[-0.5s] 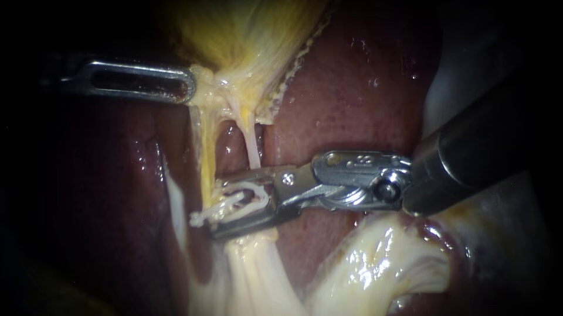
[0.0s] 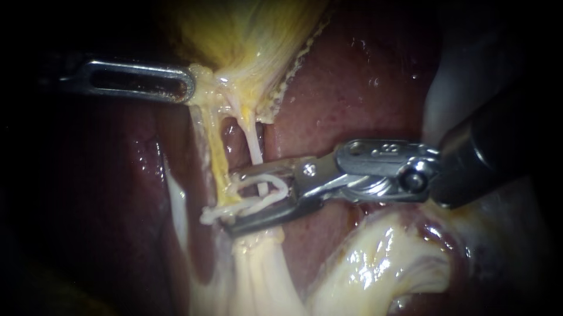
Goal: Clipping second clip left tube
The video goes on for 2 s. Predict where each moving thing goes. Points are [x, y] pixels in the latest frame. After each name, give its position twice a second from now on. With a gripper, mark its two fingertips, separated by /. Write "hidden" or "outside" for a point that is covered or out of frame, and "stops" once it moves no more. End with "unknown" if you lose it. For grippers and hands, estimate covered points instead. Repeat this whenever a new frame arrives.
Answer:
white surgical clip: [247, 198] [245, 191] [243, 184] [229, 196] [224, 208]
right gripper: [224, 230]/[233, 176] [220, 219]/[231, 170] [216, 208]/[229, 164] [199, 222]/[208, 181] [193, 239]/[200, 196]

